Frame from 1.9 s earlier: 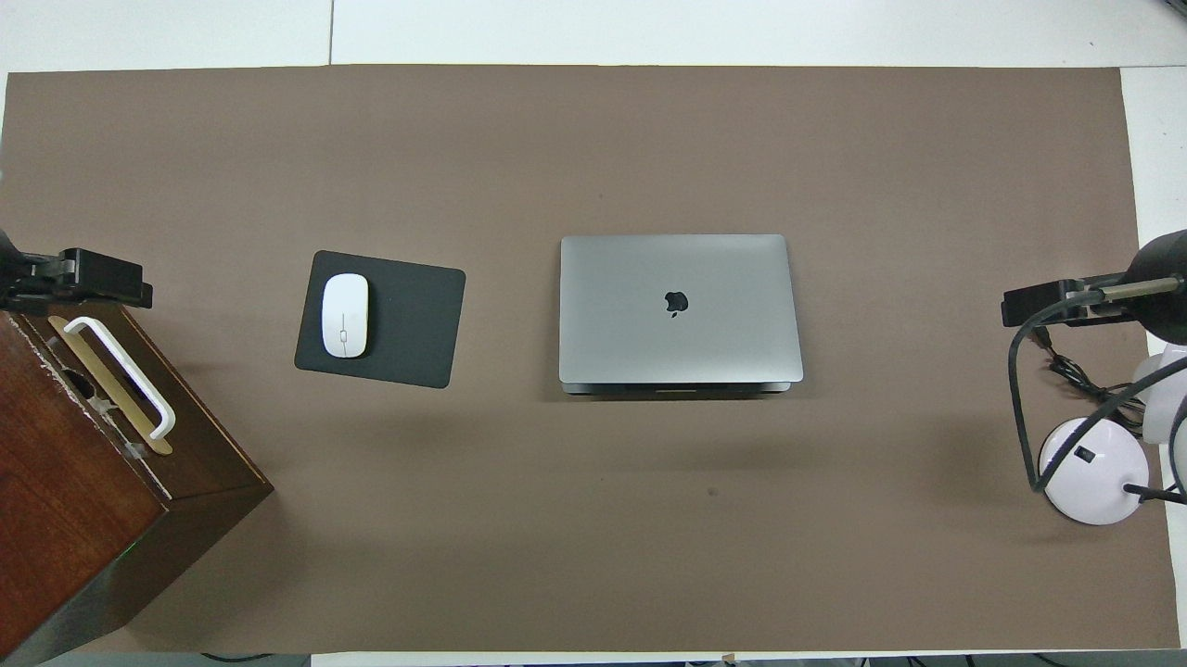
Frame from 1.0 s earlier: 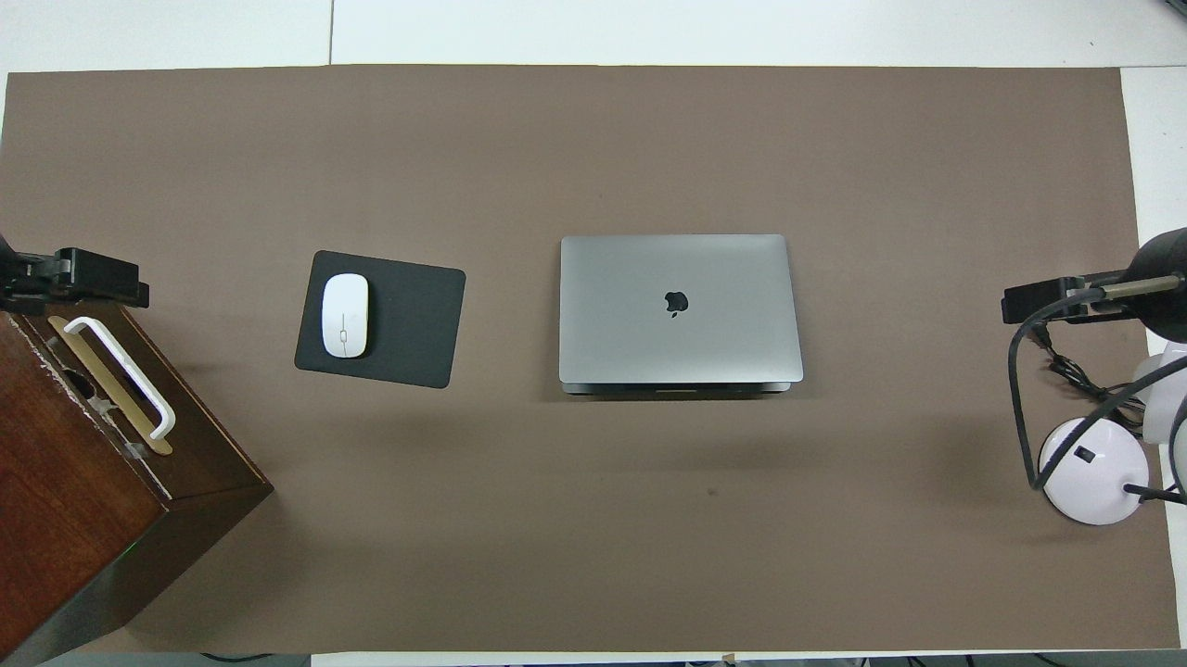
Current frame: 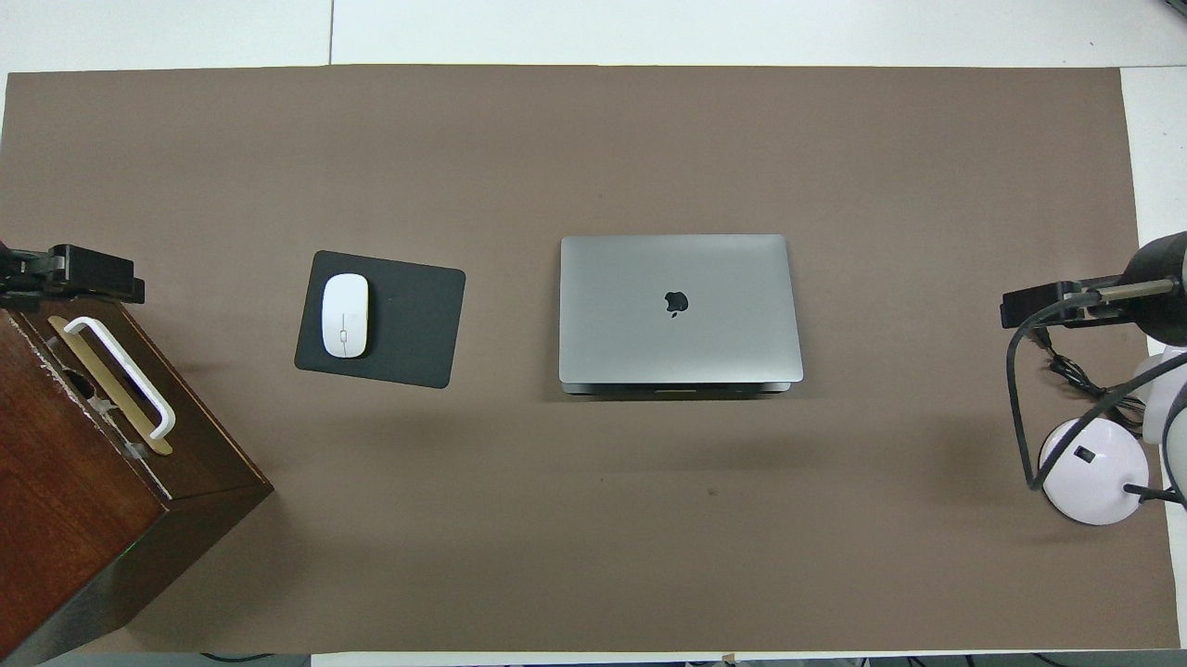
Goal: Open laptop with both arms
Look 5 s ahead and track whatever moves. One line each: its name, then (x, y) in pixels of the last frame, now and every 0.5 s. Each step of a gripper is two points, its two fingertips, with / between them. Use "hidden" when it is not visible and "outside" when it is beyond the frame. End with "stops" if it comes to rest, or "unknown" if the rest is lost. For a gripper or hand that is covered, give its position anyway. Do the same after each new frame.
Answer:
robot's left gripper: (131, 290)/(32, 299) (112, 295)/(68, 299) (98, 293)/(97, 293) (161, 289)/(161, 289) (253, 310)/(252, 310) (324, 358)/(324, 358) (401, 384)/(400, 384) (451, 388)/(450, 388) (495, 392)/(495, 392) (520, 405)/(520, 404) (551, 398)/(551, 398)
robot's right gripper: (1113, 307)/(1010, 313) (1115, 307)/(1012, 313) (1117, 307)/(1014, 313) (1125, 279)/(1025, 284) (1095, 280)/(1014, 289) (1062, 278)/(1001, 295) (965, 285)/(919, 295) (862, 305)/(823, 296) (790, 351)/(768, 325) (759, 385)/(745, 349) (736, 400)/(719, 364)

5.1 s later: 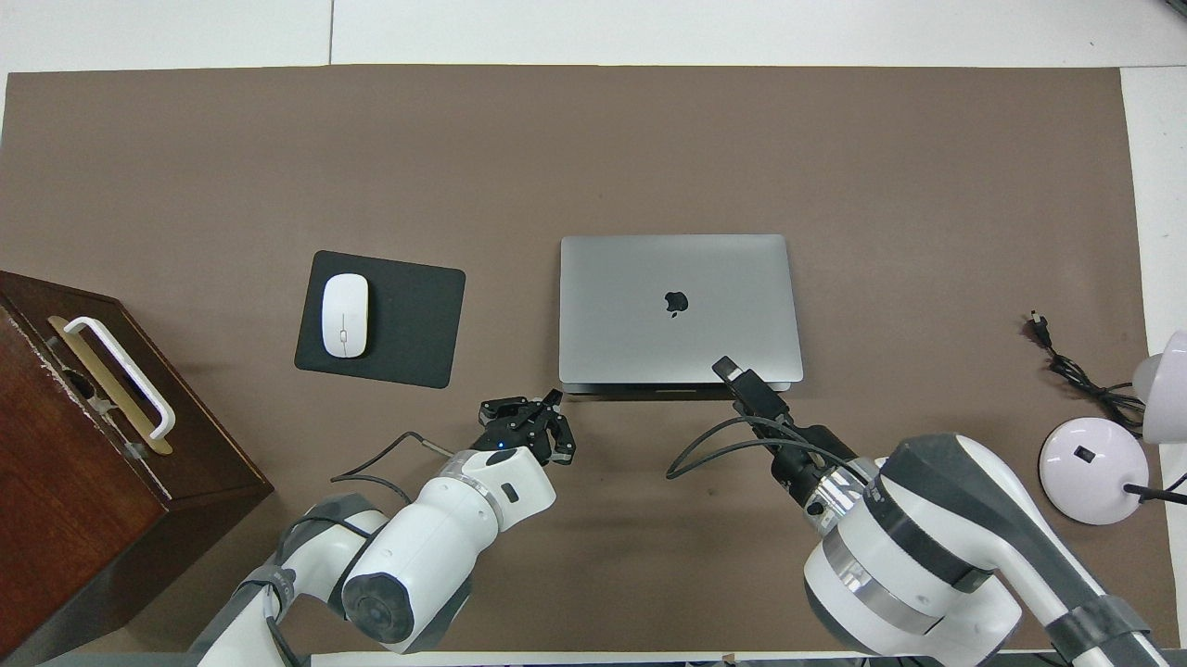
robot's left gripper: (558, 392)/(557, 392) (566, 382)/(565, 381) (570, 376)/(570, 376) (576, 372)/(576, 371) stops
robot's right gripper: (735, 399)/(717, 365) (742, 427)/(725, 400) (748, 444)/(734, 420) (735, 428)/(721, 404) (729, 414)/(714, 389) (721, 397)/(705, 370) (715, 380)/(697, 351) (711, 368)/(693, 339) (700, 347)/(683, 317) (683, 298)/(667, 267) (676, 250)/(662, 216)

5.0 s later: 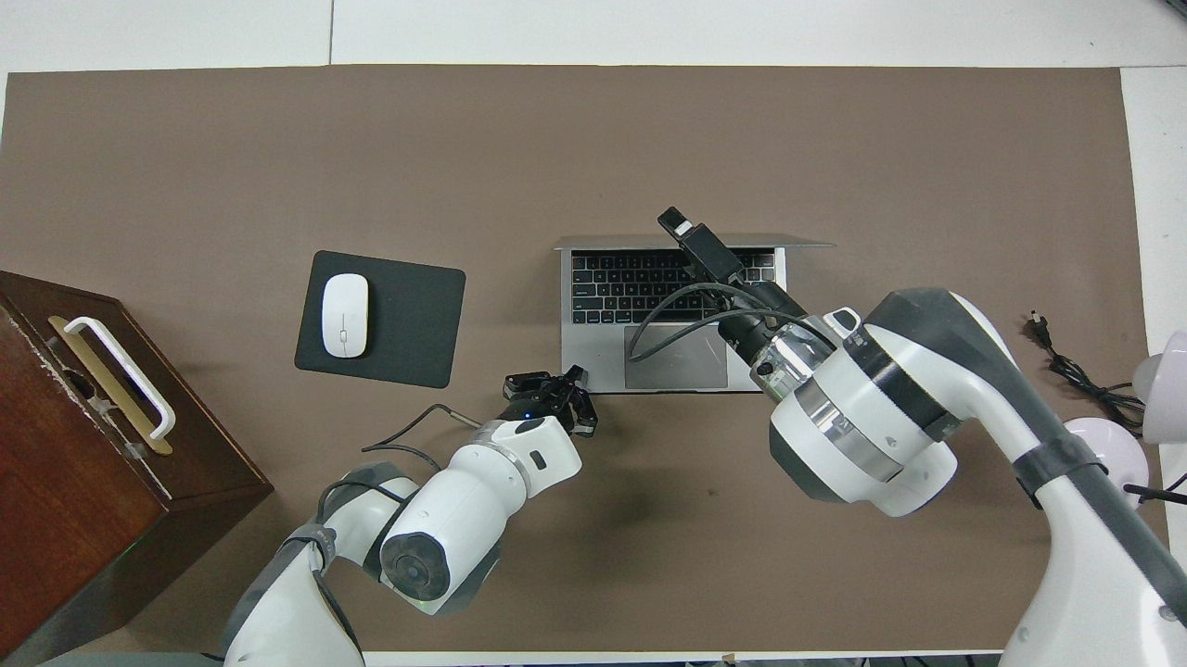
silver laptop: (681, 313) (681, 290) (681, 275) stops
robot's left gripper: (579, 368)/(578, 368) (579, 368)/(578, 368) (579, 368)/(578, 368) (579, 367)/(578, 367) (579, 355)/(578, 355) (570, 346)/(569, 346) (540, 334)/(539, 334) (519, 326)/(468, 318) (456, 329)/(371, 322) (306, 303)/(210, 311) (150, 310)/(47, 326)
robot's right gripper: (676, 250)/(662, 216) (686, 193)/(676, 154) (692, 170)/(686, 127) (694, 150)/(689, 103) (706, 92)/(703, 27) (720, 73)/(706, 7) (815, 68)/(795, 2) (993, 132)/(976, 75) (1144, 188)/(1102, 147) outside/(1108, 173) (1103, 160)/(1006, 150)

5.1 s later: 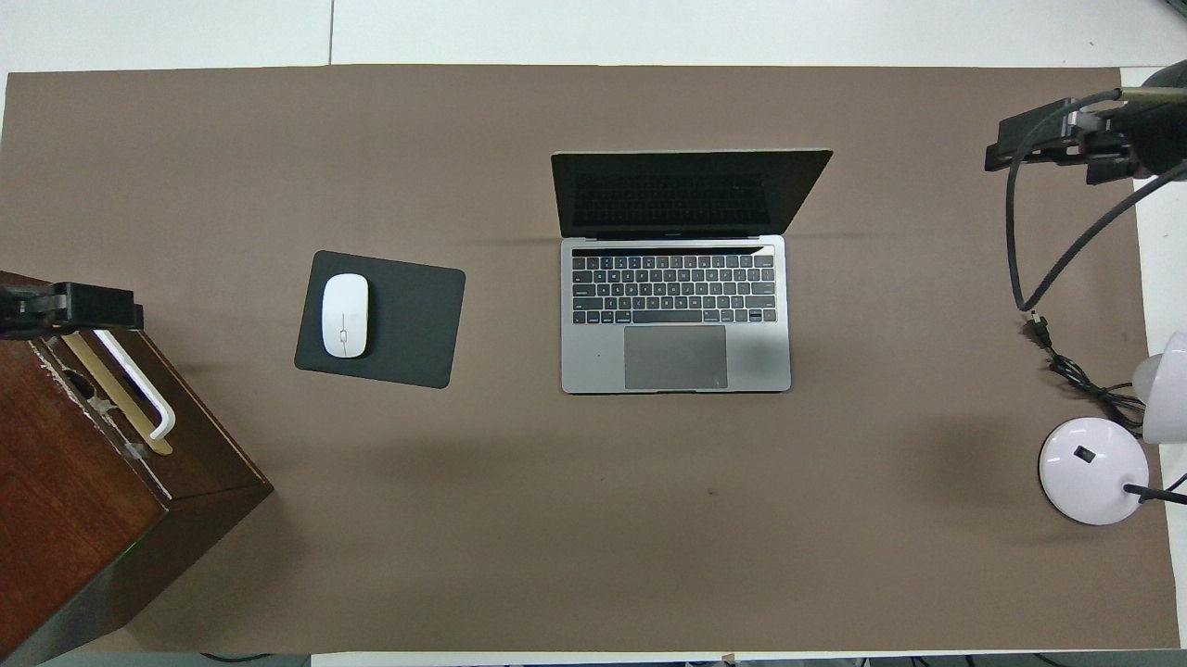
robot's left gripper: (129, 315)/(25, 326) (75, 329)/outside (107, 344)/(9, 346) (103, 311)/(5, 314) (92, 274)/outside stops
robot's right gripper: (1089, 169)/(994, 157) (1073, 243)/(977, 229) (1087, 273)/(988, 262) (1112, 275)/(1012, 263) stops

